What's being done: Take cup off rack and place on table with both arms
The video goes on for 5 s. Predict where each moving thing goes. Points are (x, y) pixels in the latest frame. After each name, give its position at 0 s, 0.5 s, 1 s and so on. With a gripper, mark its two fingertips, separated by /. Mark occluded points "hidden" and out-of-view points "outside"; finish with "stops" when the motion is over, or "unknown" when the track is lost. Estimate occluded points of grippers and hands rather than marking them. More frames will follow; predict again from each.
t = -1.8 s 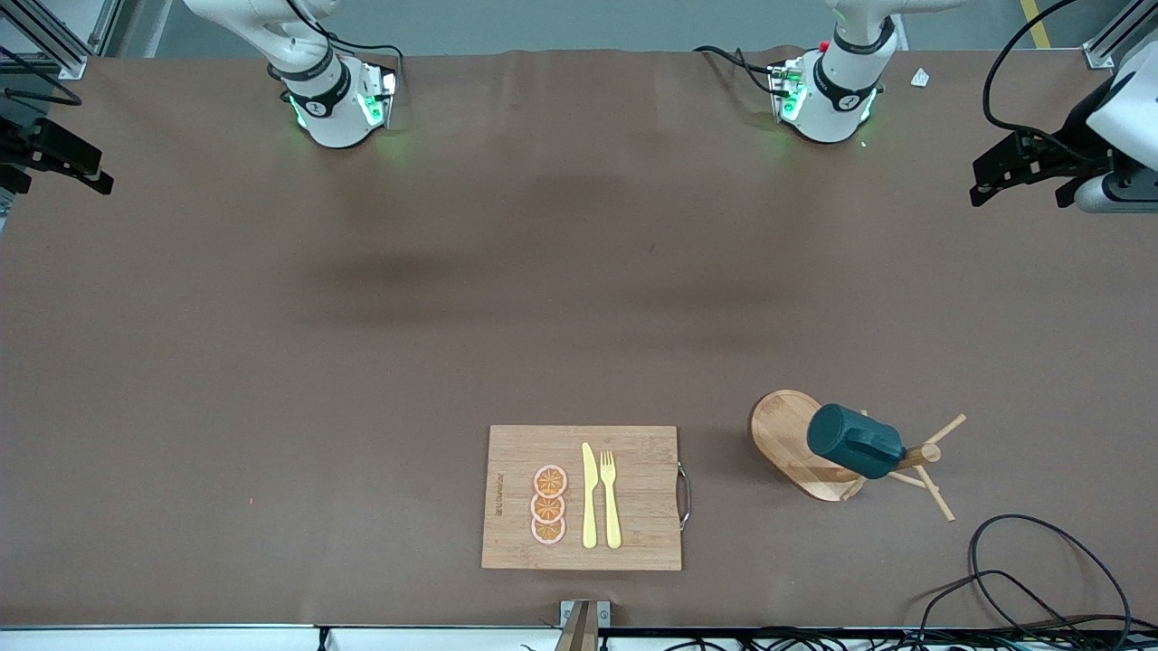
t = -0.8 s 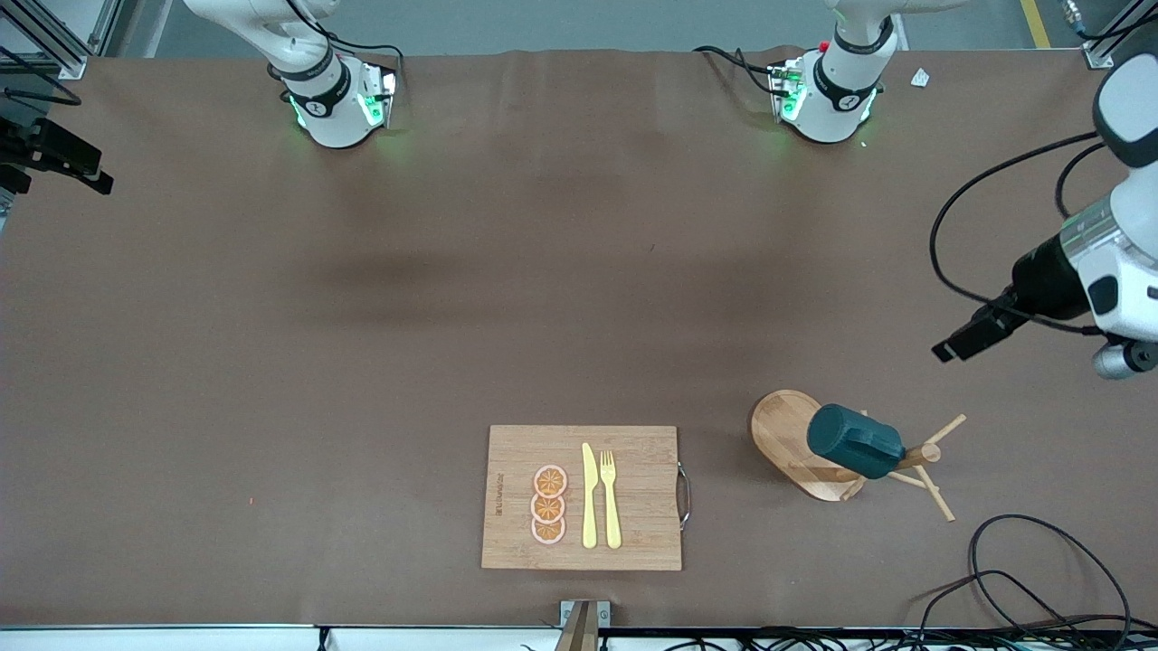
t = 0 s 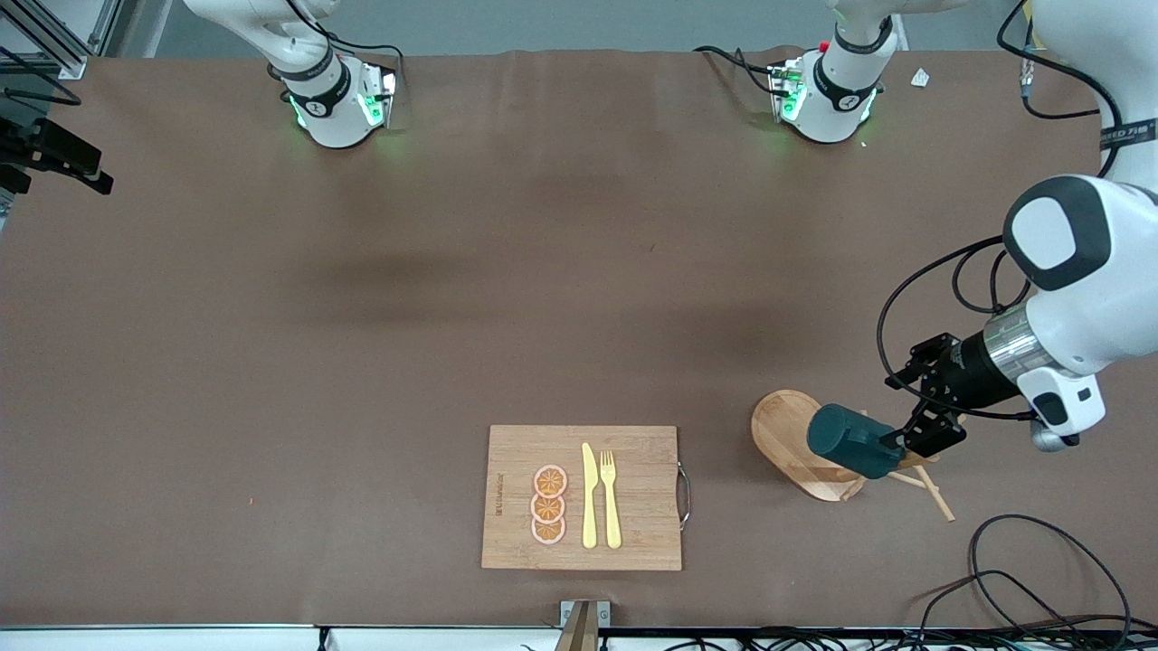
dark teal cup: (854, 441) (854, 441) (854, 441) (851, 437) (847, 436) (836, 429) (784, 414) (683, 399) (595, 390) (549, 367) (534, 337)
robot's left gripper: (887, 443)/(890, 388) (869, 459)/(871, 405) (853, 461)/(857, 408) (846, 465)/(850, 413) (846, 465)/(849, 418) (846, 460)/(850, 412) (781, 440)/(793, 394) (675, 426)/(693, 384) (568, 406)/(602, 381) (517, 366)/(562, 362) (512, 336)/(555, 331)
robot's right gripper: (31, 187)/(108, 188) (31, 187)/(108, 188) (30, 187)/(107, 188) (29, 187)/(106, 188) (28, 187)/(105, 188) (28, 187)/(105, 188) (28, 187)/(105, 188) (28, 187)/(105, 188) (23, 186)/(101, 187) (35, 199)/(111, 201) (48, 255)/(116, 260)

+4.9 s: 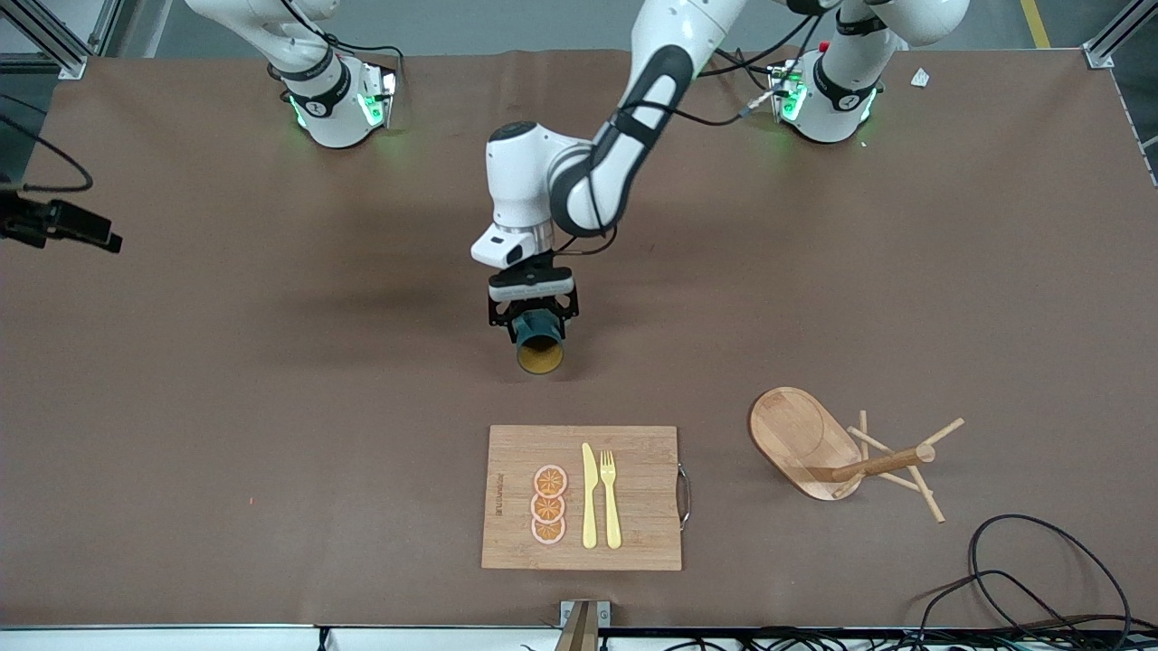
dark teal cup: (537, 340) (525, 329) (516, 318) (516, 305) (516, 291) stops
robot's left gripper: (515, 341)/(559, 336) (507, 330)/(549, 327) (497, 322)/(539, 319) (495, 306)/(537, 301) (494, 283)/(538, 276) (501, 238)/(542, 219) (546, 188)/(585, 161) (616, 205)/(656, 169) (723, 268)/(769, 227) (875, 298)/(932, 261) (992, 300)/(1063, 272)
robot's right gripper: (47, 242)/(117, 246) (59, 273)/(125, 279) (140, 305)/(199, 320) (247, 318)/(298, 340) (291, 327)/(337, 351) (346, 333)/(397, 346) (375, 342)/(426, 340) (420, 325)/(469, 316) (446, 312)/(494, 300) (464, 299)/(507, 286) (488, 296)/(497, 292)

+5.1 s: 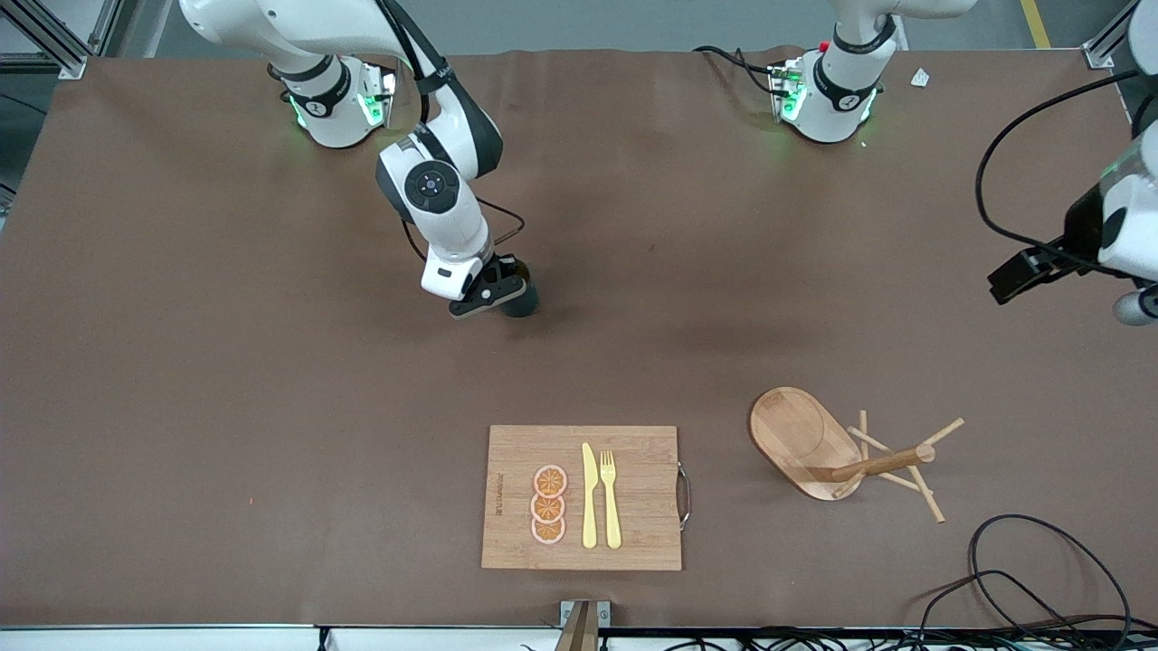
dark teal cup: (516, 288) (453, 309) (331, 340) (277, 343) (244, 345) stops
robot's left gripper: (1001, 296)/(1074, 270) (1041, 272)/(1126, 266) (1001, 232)/(1084, 231) (1003, 229)/(1085, 227) (1005, 229)/(1087, 227) (1008, 230)/(1089, 228) (1018, 231)/(1100, 228) (1026, 231)/(1108, 227) (1039, 229)/(1120, 223) (1041, 225)/(1122, 220) (1019, 222)/(1101, 219)
robot's right gripper: (489, 296)/(494, 294) (438, 323)/(439, 322) (321, 358)/(322, 356) (238, 364)/(239, 362) (233, 366)/(234, 362) (222, 383)/(238, 347) (184, 372)/(223, 331) (158, 329)/(217, 310) (101, 292)/(167, 284) (52, 282)/(124, 281) (62, 263)/(134, 261)

